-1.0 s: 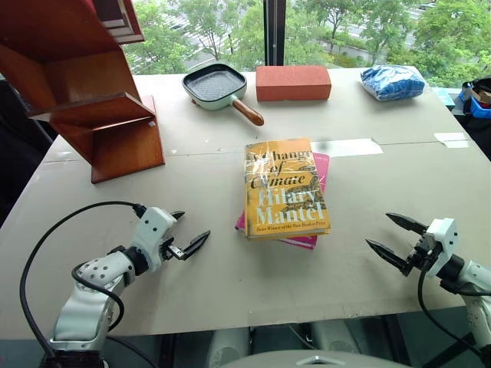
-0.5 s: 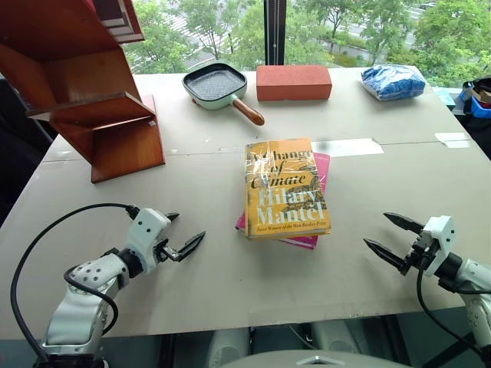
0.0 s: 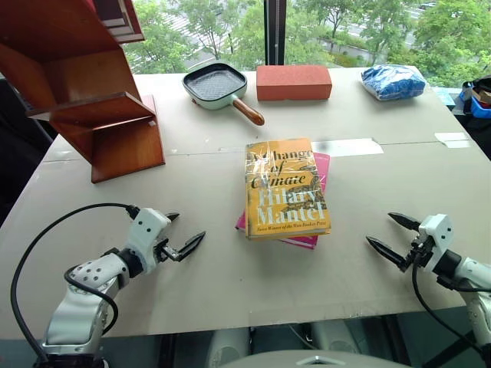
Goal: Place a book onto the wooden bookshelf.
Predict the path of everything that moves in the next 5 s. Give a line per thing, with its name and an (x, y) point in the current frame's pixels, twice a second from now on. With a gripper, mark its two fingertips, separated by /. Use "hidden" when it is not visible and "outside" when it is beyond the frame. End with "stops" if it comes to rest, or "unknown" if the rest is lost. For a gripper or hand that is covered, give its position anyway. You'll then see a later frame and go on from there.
orange Hilary Mantel book: (283, 187) (283, 187) (275, 188) (261, 190) (256, 190) (256, 190) (262, 189) (189, 126) (116, 64) (86, 63) (89, 73)
left gripper: (180, 214)/(206, 232) (183, 200)/(202, 228) (178, 186)/(196, 221) (179, 190)/(197, 217) (187, 196)/(205, 206) (229, 207)/(233, 192) (242, 209)/(245, 200) (168, 141)/(168, 129) (94, 74)/(91, 59) (74, 70)/(69, 53) (74, 78)/(69, 59)
right gripper: (387, 213)/(366, 236) (354, 189)/(349, 197) (320, 178)/(318, 182) (308, 178)/(304, 186) (325, 169)/(315, 188) (338, 179)/(326, 219) (340, 176)/(327, 217) (334, 141)/(320, 178) (328, 105)/(313, 138) (325, 92)/(306, 123) (325, 93)/(305, 123)

